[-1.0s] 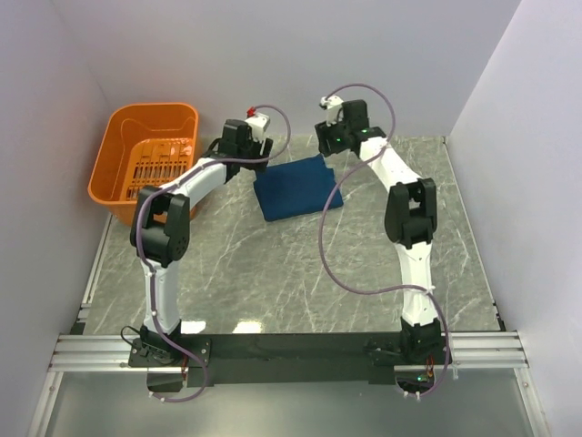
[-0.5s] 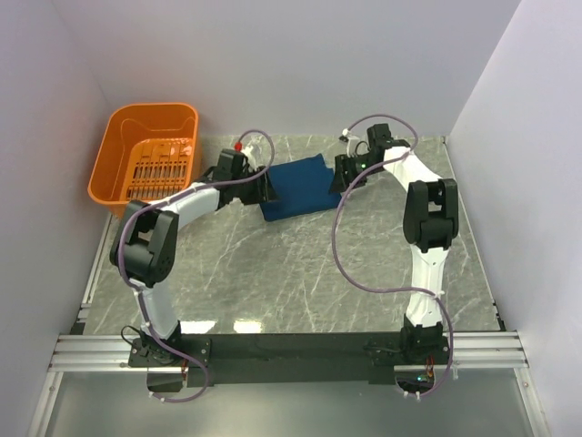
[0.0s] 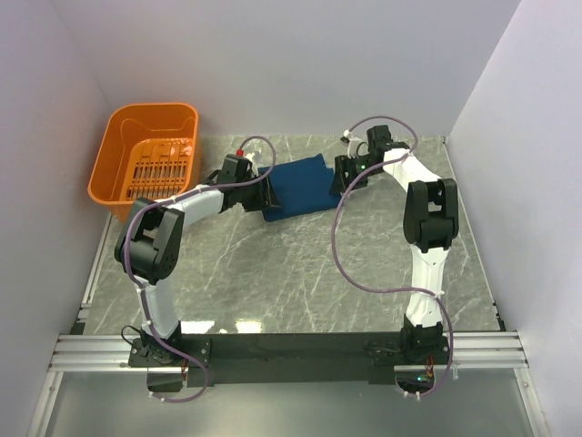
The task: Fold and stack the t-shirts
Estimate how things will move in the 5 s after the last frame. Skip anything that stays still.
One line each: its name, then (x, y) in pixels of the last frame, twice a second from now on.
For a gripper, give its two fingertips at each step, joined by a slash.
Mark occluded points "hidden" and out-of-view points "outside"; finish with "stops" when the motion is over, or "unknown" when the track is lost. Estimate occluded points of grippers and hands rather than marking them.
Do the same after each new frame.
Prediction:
folded blue t-shirt: (297, 188) (299, 188) (304, 196) (303, 200) (303, 203) (305, 204) (304, 203) (303, 203) (303, 203) (303, 203) (312, 201)
robot's left gripper: (268, 208)/(280, 205) (269, 215)/(282, 213) (272, 221)/(277, 220) (265, 214)/(278, 212) (293, 202)/(298, 200) (293, 224)/(296, 223) (280, 219)/(287, 217) (231, 184)/(256, 183) (212, 218)/(238, 215) (210, 222)/(236, 218) (212, 226)/(237, 221)
robot's right gripper: (330, 193)/(341, 191) (331, 197)/(342, 196) (339, 214)/(339, 214) (350, 208)/(354, 208) (299, 211)/(299, 211) (315, 220)/(315, 220) (335, 211)/(335, 211) (349, 191)/(361, 191) (327, 198)/(343, 197) (324, 193)/(338, 191) (334, 193)/(334, 193)

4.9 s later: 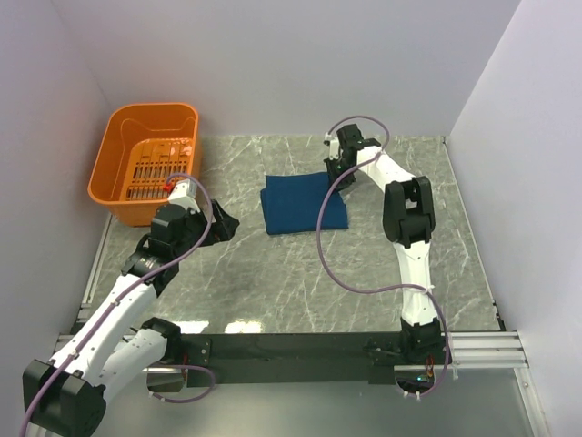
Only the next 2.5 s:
folded blue t-shirt: (305, 202) (362, 191) (413, 186) stops
robot's left gripper: (212, 226)/(237, 221) (215, 230)/(239, 225) (222, 231)/(245, 227) (218, 221)/(243, 216) (174, 212)/(205, 201) (163, 216)/(195, 205)
robot's right gripper: (332, 193)/(332, 193) (391, 187)/(391, 187) (436, 171)/(456, 166) (408, 176)/(425, 170) (414, 186)/(443, 185) (430, 191)/(462, 199)

